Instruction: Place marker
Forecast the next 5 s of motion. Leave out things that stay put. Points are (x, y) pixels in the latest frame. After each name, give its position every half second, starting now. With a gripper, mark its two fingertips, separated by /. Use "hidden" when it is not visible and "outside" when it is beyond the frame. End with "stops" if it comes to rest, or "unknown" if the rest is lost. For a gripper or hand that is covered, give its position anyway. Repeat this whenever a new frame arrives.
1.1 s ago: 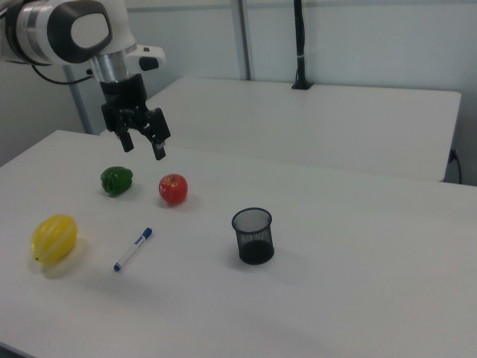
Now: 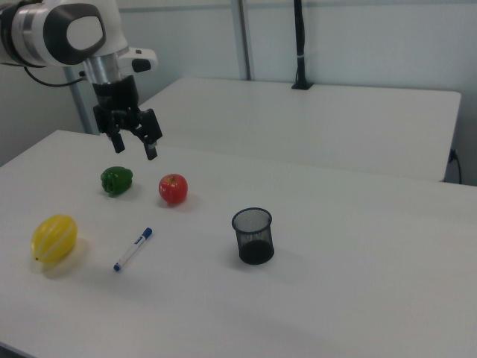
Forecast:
blue and white marker: (133, 249) (133, 249) (133, 249) (133, 249) (133, 249) (133, 249) (136, 250) (138, 250) (136, 236) (126, 198) (144, 182)
gripper: (153, 158)/(123, 152) (118, 154)/(88, 151) (122, 167)/(92, 163) (140, 204)/(112, 198) (156, 230)/(130, 224) (160, 241)/(135, 236) (154, 243)/(144, 241) (151, 243)/(146, 242) (149, 229)/(144, 228) (139, 190)/(135, 189) (151, 173)/(147, 172)

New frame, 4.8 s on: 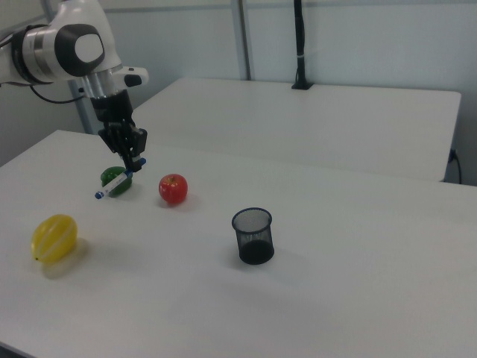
blue and white marker: (121, 178) (168, 187) (206, 192) (226, 191) (246, 190) (255, 194) (255, 203) (255, 212) (255, 222) (255, 228) (255, 228)
gripper: (137, 171)/(132, 170) (182, 179)/(177, 179) (225, 177)/(219, 176) (261, 156)/(255, 155) (270, 158)/(264, 157) (264, 185)/(259, 184) (265, 190)/(260, 189) (269, 191)/(256, 188) (273, 190)/(244, 183) (260, 179)/(230, 174) (204, 163)/(176, 159)

